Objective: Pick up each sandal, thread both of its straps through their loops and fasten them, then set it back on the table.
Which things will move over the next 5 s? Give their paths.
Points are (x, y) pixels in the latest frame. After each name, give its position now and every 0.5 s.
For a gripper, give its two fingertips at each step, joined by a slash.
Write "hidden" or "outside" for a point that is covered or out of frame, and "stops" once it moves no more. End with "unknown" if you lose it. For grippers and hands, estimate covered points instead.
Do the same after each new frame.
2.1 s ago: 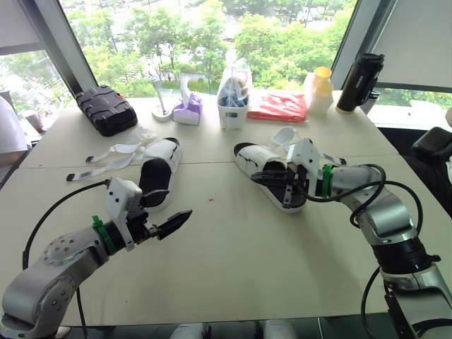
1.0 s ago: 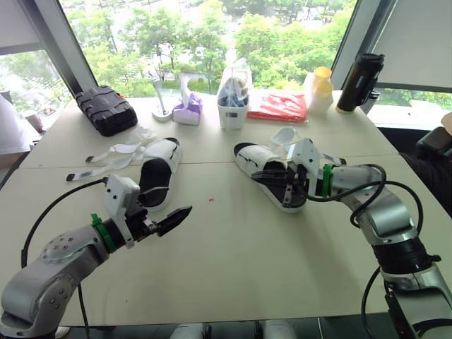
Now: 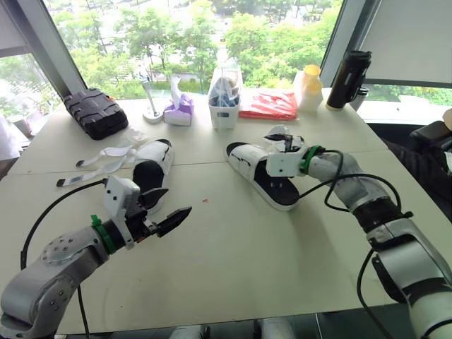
white and black strap sandal: (263, 173) (263, 173) (259, 175) (243, 193) (231, 216) (228, 219) (227, 220) (230, 219) (233, 219) (235, 220) (237, 221)
left gripper: (169, 189)/(192, 207) (169, 189)/(192, 207) (168, 188)/(192, 206) (169, 186)/(193, 205) (169, 187)/(192, 206) (170, 194)/(192, 214) (172, 213)/(184, 233) (188, 216)/(192, 226) (199, 218)/(199, 223) (203, 220)/(202, 225) (205, 222)/(204, 228)
right gripper: (256, 167)/(263, 137) (244, 157)/(239, 137) (240, 161)/(238, 155) (224, 191)/(218, 189) (213, 217)/(206, 217) (215, 219)/(206, 210) (248, 216)/(237, 187) (244, 218)/(237, 186) (239, 220)/(234, 186) (233, 221)/(227, 188) (239, 208)/(235, 176)

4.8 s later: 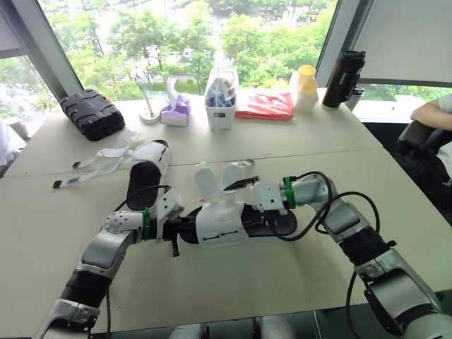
white and black strap sandal: (237, 221) (237, 222) (238, 222) (239, 222) (239, 222) (240, 222) (243, 226) (244, 229) (244, 230) stops
left gripper: (206, 220)/(205, 227) (203, 225)/(202, 231) (205, 225)/(203, 231) (205, 225)/(203, 231) (205, 225)/(203, 231) (206, 225)/(205, 231) (207, 225)/(206, 231) (208, 225)/(206, 231) (209, 225)/(207, 232) (210, 227)/(209, 233) (212, 228)/(211, 235)
right gripper: (230, 221)/(223, 190) (253, 188)/(253, 156) (235, 176)/(238, 166) (219, 166)/(222, 165) (218, 148)/(221, 149) (216, 140)/(218, 141) (225, 224)/(227, 222) (252, 281)/(236, 248) (258, 287)/(248, 255) (258, 286)/(255, 262) (255, 293)/(254, 269)

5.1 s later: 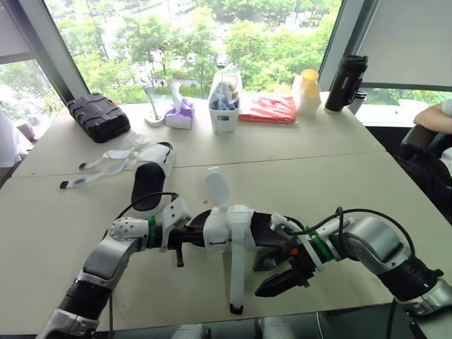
right gripper: (255, 294)/(254, 270) (259, 277)/(258, 256) (242, 285)/(244, 266) (234, 280)/(237, 276) (233, 253)/(236, 250) (233, 226)/(236, 224) (233, 207)/(236, 206) (227, 210)/(230, 209) (231, 215)/(234, 212) (228, 210)/(231, 208) (231, 216)/(233, 213)

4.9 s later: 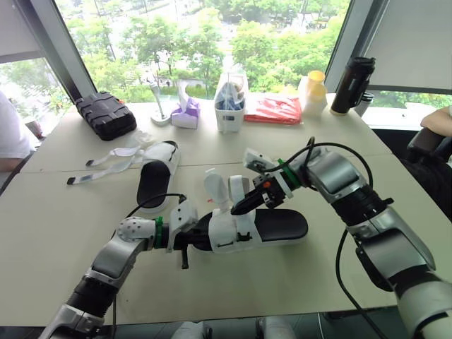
right gripper: (230, 213)/(233, 210) (232, 227)/(234, 223) (240, 251)/(242, 246) (242, 260)/(244, 249) (243, 270)/(246, 252) (237, 269)/(240, 262) (245, 283)/(248, 280) (263, 317)/(265, 313) (257, 292)/(259, 288) (244, 251)/(247, 248) (234, 221)/(237, 219)

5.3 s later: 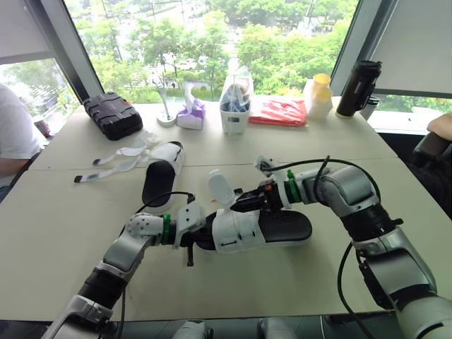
right gripper: (230, 208)/(232, 206) (236, 193)/(238, 191) (229, 184)/(232, 183) (213, 190)/(218, 188) (199, 203)/(206, 198) (191, 200)/(195, 198) (181, 183)/(184, 182) (197, 179)/(200, 179) (212, 190)/(214, 189) (222, 254)/(220, 241) (253, 294)/(237, 252)

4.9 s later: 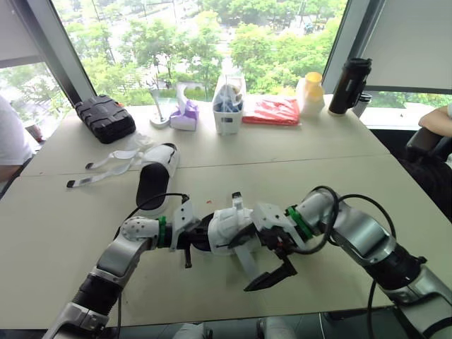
right gripper: (244, 290)/(228, 246) (269, 299)/(259, 263) (254, 287)/(255, 261) (239, 274)/(243, 254) (229, 253)/(232, 240) (218, 232)/(221, 225) (213, 220)/(215, 218) (216, 223)/(219, 220) (220, 225)/(222, 223) (220, 239)/(223, 236) (238, 258)/(235, 230)

